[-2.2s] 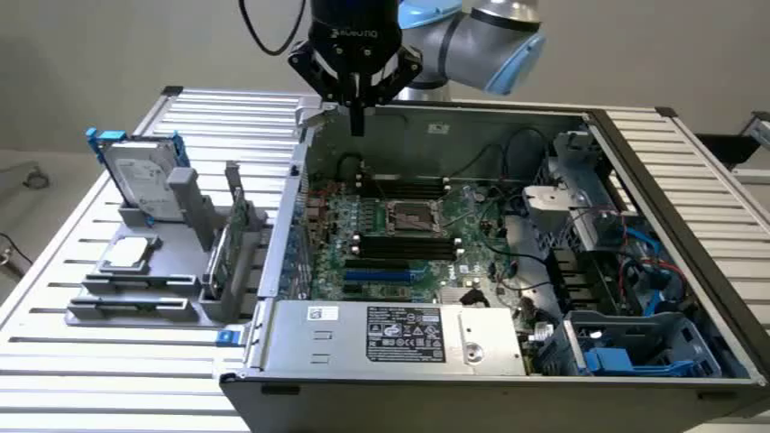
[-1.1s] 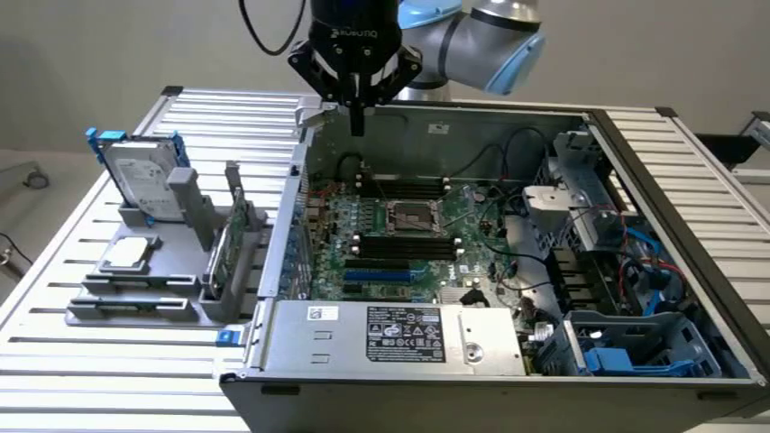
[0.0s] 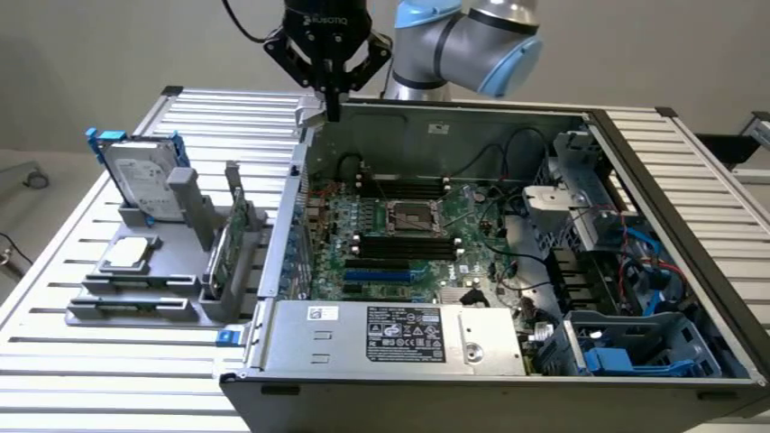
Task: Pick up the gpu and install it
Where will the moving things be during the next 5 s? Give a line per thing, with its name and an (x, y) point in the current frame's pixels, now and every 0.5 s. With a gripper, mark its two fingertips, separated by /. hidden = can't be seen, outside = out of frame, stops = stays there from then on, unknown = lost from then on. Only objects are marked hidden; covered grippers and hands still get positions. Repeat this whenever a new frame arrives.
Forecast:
gripper: (333, 117)/(333, 117) (314, 116)/(314, 116) (296, 115)/(295, 115) (277, 115)/(277, 115) (259, 114)/(258, 114) (241, 113)/(240, 113) (223, 112)/(223, 112) (213, 112)/(212, 112) (211, 113)/(210, 113) (208, 116)/(208, 116) (205, 123)/(205, 123)

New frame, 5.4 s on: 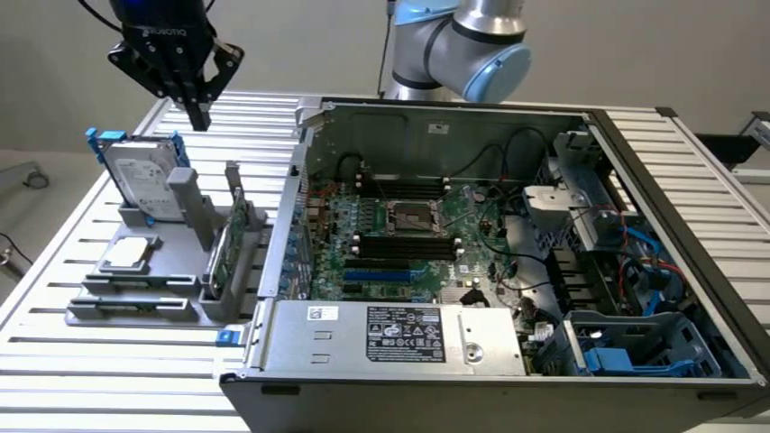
gripper: (203, 128)/(202, 128) (202, 132)/(201, 132) (204, 133)/(204, 133) (204, 133)/(204, 133) (204, 133)/(204, 133) (208, 133)/(201, 133) (216, 136)/(193, 136) (218, 144)/(189, 143) (216, 156)/(187, 156) (214, 173)/(185, 172) (214, 186)/(185, 185)

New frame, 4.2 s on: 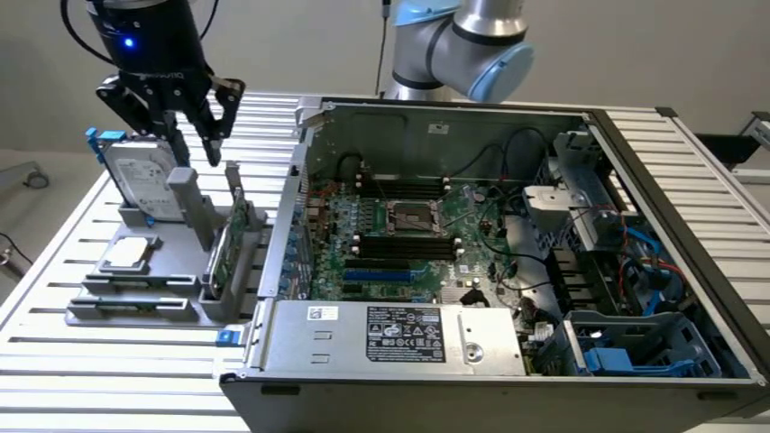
gripper: (215, 163)/(186, 162) (214, 179)/(185, 179) (214, 189)/(185, 189) (218, 196)/(189, 196) (223, 202)/(195, 201) (226, 207)/(199, 207) (228, 213)/(201, 212) (230, 218)/(203, 217) (232, 222)/(205, 222) (234, 227)/(208, 226) (234, 229)/(208, 229)

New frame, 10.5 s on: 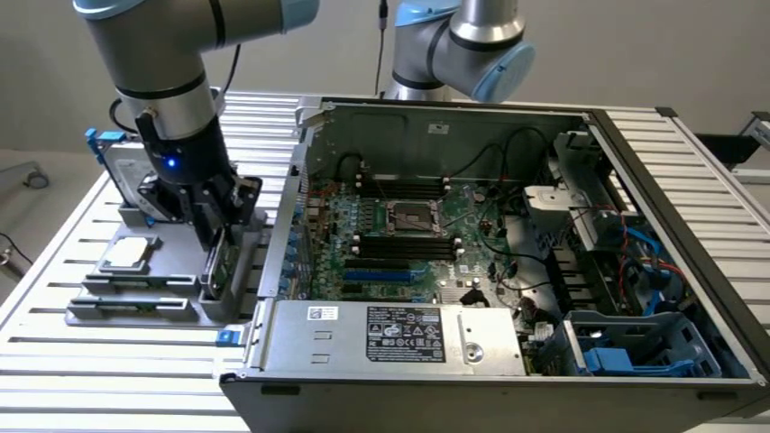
green graphics card: (226, 243) (225, 244) (224, 244) (224, 244) (223, 243) (221, 241) (218, 234) (213, 224) (208, 213) (208, 201) (211, 190)
gripper: (233, 240)/(208, 239) (232, 240)/(210, 239) (228, 240)/(214, 240) (227, 240)/(214, 240) (228, 240)/(214, 240) (226, 236)/(213, 236) (222, 226)/(209, 226) (218, 214)/(203, 213) (213, 200)/(198, 200) (209, 186)/(194, 186) (211, 171)/(195, 171)

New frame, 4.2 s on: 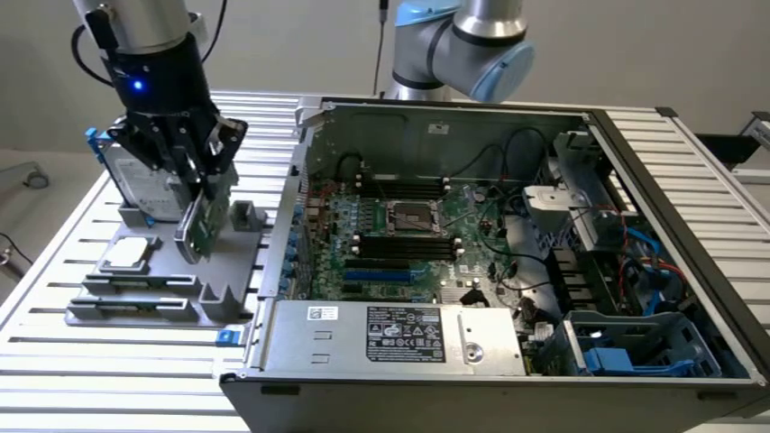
green graphics card: (206, 208) (209, 197) (212, 185) (215, 174) (228, 168) (248, 165) (267, 161) (288, 160) (309, 164) (333, 170) (360, 177)
gripper: (211, 195)/(196, 194) (208, 180)/(193, 180) (213, 165)/(197, 164) (220, 149)/(203, 148) (235, 136)/(218, 135) (254, 130)/(237, 129) (276, 131)/(258, 130) (299, 134)/(281, 133) (323, 136)/(305, 135) (347, 143)/(330, 142) (370, 151)/(353, 150)

